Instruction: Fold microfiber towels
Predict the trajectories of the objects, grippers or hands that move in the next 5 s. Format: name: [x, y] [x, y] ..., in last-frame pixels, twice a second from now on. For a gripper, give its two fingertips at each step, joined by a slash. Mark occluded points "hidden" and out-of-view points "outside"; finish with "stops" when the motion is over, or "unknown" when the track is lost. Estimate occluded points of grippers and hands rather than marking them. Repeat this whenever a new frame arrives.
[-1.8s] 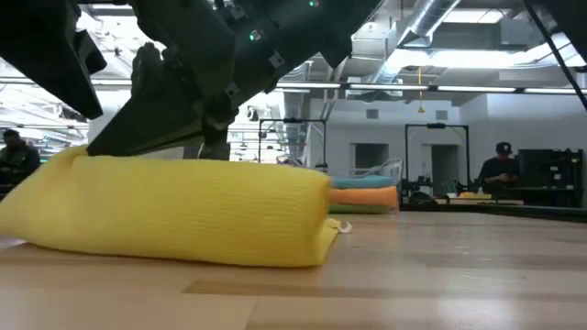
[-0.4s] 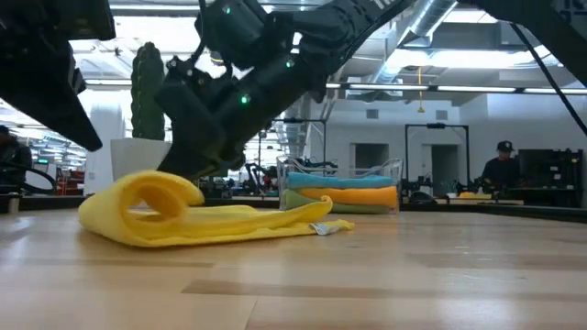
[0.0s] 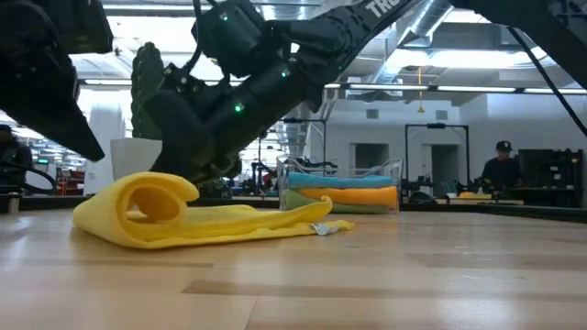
robot's left gripper: [100, 158]/[100, 158] [112, 153]/[112, 153] [128, 142]/[128, 142] [133, 166]/[133, 166] [138, 187]/[138, 187] [138, 195]/[138, 195] [136, 198]/[136, 198] [136, 198]/[136, 198] [136, 197]/[136, 197] [136, 197]/[136, 197] [128, 204]/[128, 204]
robot's right gripper: [140, 189]/[149, 190] [141, 163]/[155, 167] [164, 134]/[176, 141] [206, 19]/[212, 49] [206, 116]/[215, 136] [196, 177]/[206, 175] [170, 143]/[191, 143] [171, 159]/[191, 148] [171, 191]/[192, 170] [174, 216]/[195, 189] [195, 190]/[214, 165]

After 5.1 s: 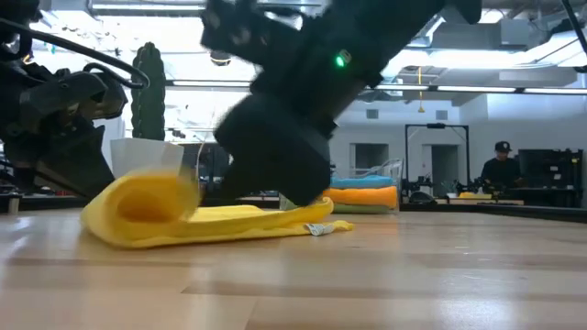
robot's left gripper: [123, 207]/[123, 207] [124, 206]/[124, 206] [116, 212]/[116, 212] [119, 209]/[119, 209] [119, 209]/[119, 209] [119, 209]/[119, 209] [118, 210]/[118, 210] [134, 187]/[134, 187] [141, 161]/[141, 161] [156, 170]/[156, 170] [170, 196]/[170, 196]
robot's right gripper: [214, 196]/[231, 168] [151, 143]/[190, 139] [150, 166]/[189, 158] [145, 170]/[178, 155] [147, 202]/[175, 176] [152, 200]/[176, 172] [163, 192]/[175, 179] [193, 193]/[196, 188] [207, 182]/[209, 179] [204, 187]/[206, 184] [205, 188]/[206, 184]

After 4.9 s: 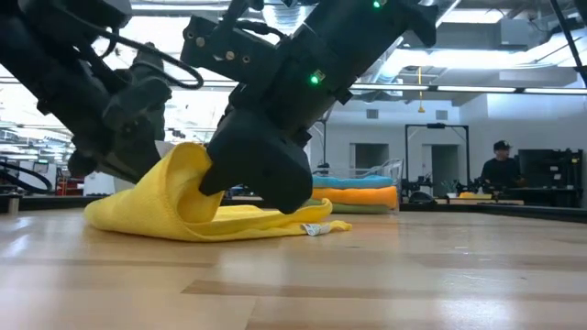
yellow microfiber towel: [199, 207] [201, 209] [202, 213] [203, 214] [203, 219] [204, 222] [205, 220] [209, 223] [212, 225] [220, 225] [226, 226]
robot's left gripper: [171, 192]/[171, 192] [162, 205]/[162, 205] [156, 211]/[156, 211] [156, 210]/[156, 210] [155, 211]/[155, 211] [156, 209]/[156, 209] [156, 209]/[156, 209] [161, 203]/[161, 203] [181, 160]/[181, 160] [169, 232]/[169, 232] [176, 228]/[176, 228]
robot's right gripper: [205, 187]/[206, 185] [212, 199]/[214, 194] [247, 226]/[251, 215] [194, 98]/[207, 101] [159, 204]/[162, 204] [182, 241]/[183, 241] [198, 138]/[200, 138] [232, 236]/[235, 235] [235, 240]/[237, 239] [243, 233]/[245, 233] [174, 130]/[176, 131]

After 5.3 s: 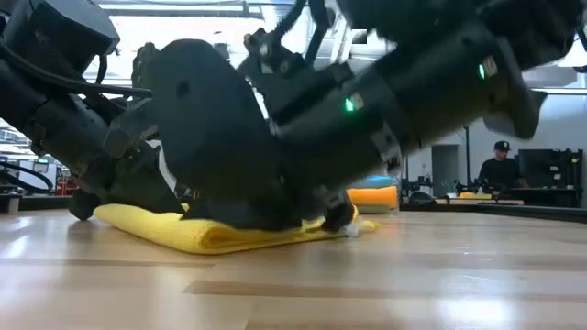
yellow microfiber towel: [227, 226] [227, 226] [229, 227] [241, 227] [246, 229] [260, 233] [277, 234] [284, 235] [287, 238] [292, 241] [288, 243]
robot's left gripper: [177, 226]/[177, 226] [184, 173]/[184, 173] [171, 223]/[171, 223] [179, 225]/[179, 225] [184, 222]/[184, 222] [180, 225]/[180, 225] [201, 190]/[201, 190] [234, 143]/[234, 143] [223, 253]/[223, 253] [162, 270]/[162, 270] [177, 251]/[177, 251]
robot's right gripper: [181, 222]/[184, 222] [197, 252]/[199, 252] [194, 246]/[196, 246] [179, 116]/[182, 117] [192, 265]/[195, 265] [219, 282]/[223, 282] [346, 134]/[347, 136] [359, 104]/[361, 107] [351, 247]/[355, 248] [400, 255]/[403, 255] [377, 150]/[379, 152]

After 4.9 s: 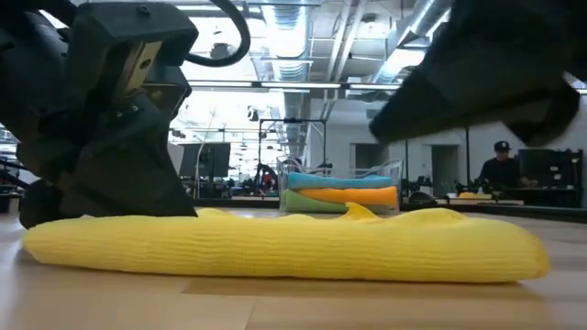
yellow microfiber towel: [290, 242] [278, 249] [271, 250] [260, 251] [284, 247] [289, 247] stops
robot's left gripper: [179, 252]/[179, 252] [181, 184]/[181, 184] [94, 179]/[94, 179] [66, 294]/[66, 294] [133, 266]/[133, 266] [171, 102]/[175, 94] [229, 151]/[246, 124] [201, 203]/[219, 180] [183, 220]/[202, 202] [192, 235]/[212, 217] [209, 225]/[211, 224]
robot's right gripper: [378, 129]/[380, 131] [429, 294]/[430, 294] [409, 274]/[410, 275] [369, 95]/[371, 99] [419, 271]/[420, 272] [426, 68]/[433, 83] [382, 141]/[415, 154] [373, 224]/[414, 229] [359, 225]/[401, 231] [364, 226]/[399, 231] [374, 229]/[392, 231]

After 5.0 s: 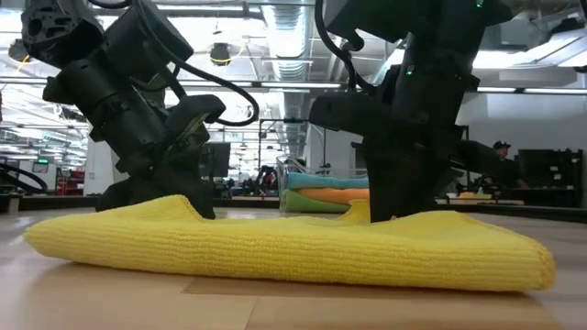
yellow microfiber towel: [291, 244] [301, 241] [316, 238] [329, 225] [345, 202] [352, 196] [341, 212] [326, 232] [310, 253] [306, 257] [305, 257]
robot's left gripper: [209, 225]/[211, 224] [210, 220]/[210, 220] [227, 190]/[227, 190] [229, 148]/[229, 148] [167, 89]/[167, 89] [134, 85]/[134, 85] [141, 85]/[141, 85] [138, 15]/[138, 15] [90, 2]/outside [178, 20]/outside [85, 198]/[85, 197]
robot's right gripper: [374, 229]/[392, 231] [381, 213]/[382, 213] [386, 186]/[388, 186] [420, 151]/[422, 152] [497, 101]/[497, 105] [542, 73]/[532, 91] [584, 69]/[541, 116] outside outside/[574, 61] outside/[509, 34] outside

